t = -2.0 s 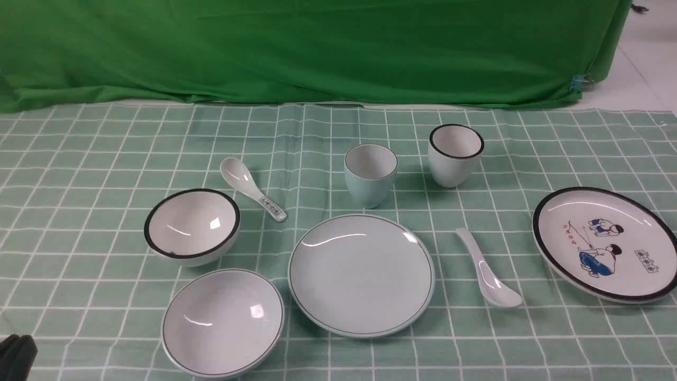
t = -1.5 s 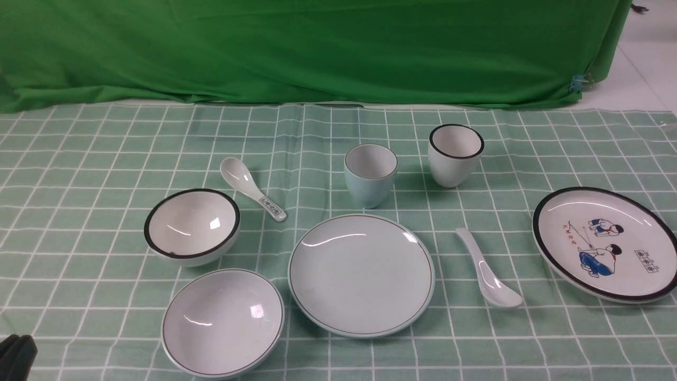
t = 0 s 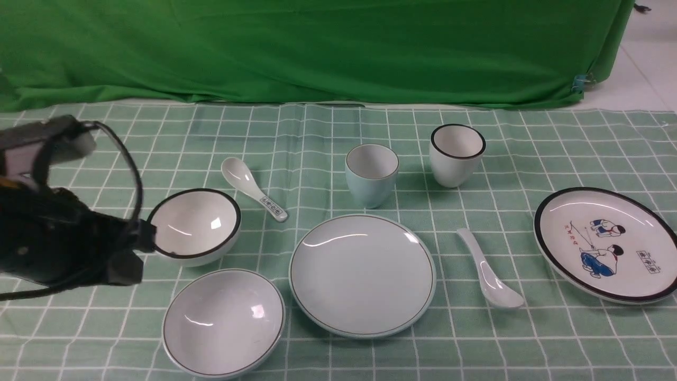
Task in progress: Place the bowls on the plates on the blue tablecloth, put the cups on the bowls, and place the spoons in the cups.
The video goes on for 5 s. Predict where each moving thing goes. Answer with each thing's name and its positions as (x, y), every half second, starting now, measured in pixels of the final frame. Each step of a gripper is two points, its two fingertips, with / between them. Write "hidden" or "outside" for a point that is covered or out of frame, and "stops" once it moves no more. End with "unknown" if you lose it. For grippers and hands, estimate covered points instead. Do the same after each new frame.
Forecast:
pale blue bowl: (223, 323) (223, 323) (256, 304) (310, 273) (365, 241) (362, 257) stops
pale blue cup: (370, 176) (370, 176) (370, 176) (370, 176) (370, 176) (370, 176) (370, 176) (371, 177) (361, 120) (360, 197) (361, 244)
robot's left gripper: (128, 278)/(128, 278) (159, 291)/(174, 294) (165, 322)/(180, 324) (223, 248)/(225, 249) (320, 241)/(321, 242) (310, 247)/(332, 251) (347, 131)/(379, 135) (350, 164)/(372, 167) (334, 109)/(337, 110) (339, 216)/(341, 217) (329, 230)/(343, 236)
robot's right gripper: outside (676, 264)/outside (666, 245)/(670, 243) (665, 245)/(671, 242) (665, 245)/(672, 242) (665, 246)/(672, 242) (664, 246)/(673, 243) (665, 248)/(674, 243) (664, 246)/(674, 241) (663, 241)/(673, 236) (641, 242)/(650, 238)

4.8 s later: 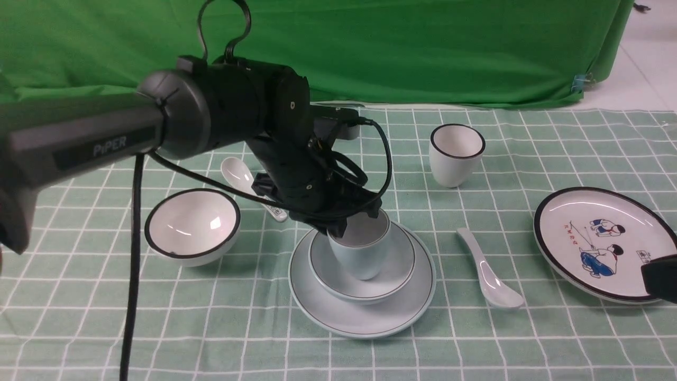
plain white ceramic spoon: (489, 271) (489, 271) (491, 270) (498, 269) (424, 152) (376, 162) (359, 201) (358, 213) stops
robot's left gripper: (335, 230)/(339, 232) (308, 192)/(331, 201) (192, 232)/(192, 233) (123, 289)/(123, 289) (119, 258)/(120, 259) (115, 241)/(116, 242) (110, 237)/(111, 238) (110, 237)/(111, 238) (112, 210)/(112, 210) (77, 282)/(78, 283) (47, 333)/(48, 334)
robot's right gripper: (662, 240)/(671, 235) (563, 218)/(583, 210) (458, 218)/(487, 206) (468, 243)/(480, 238) (413, 91)/(426, 86) (335, 122)/(348, 115) (324, 169)/(337, 161) (378, 176)/(395, 164) outside outside outside

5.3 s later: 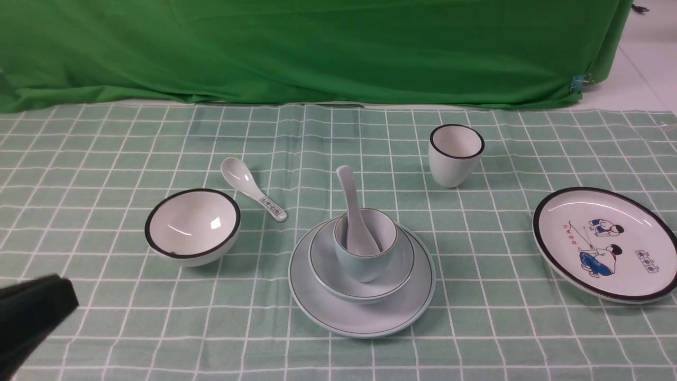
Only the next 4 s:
robot's left gripper: (48, 291)/(49, 292) (30, 323)/(32, 323) (31, 346)/(32, 346) (21, 346)/(23, 347) stops

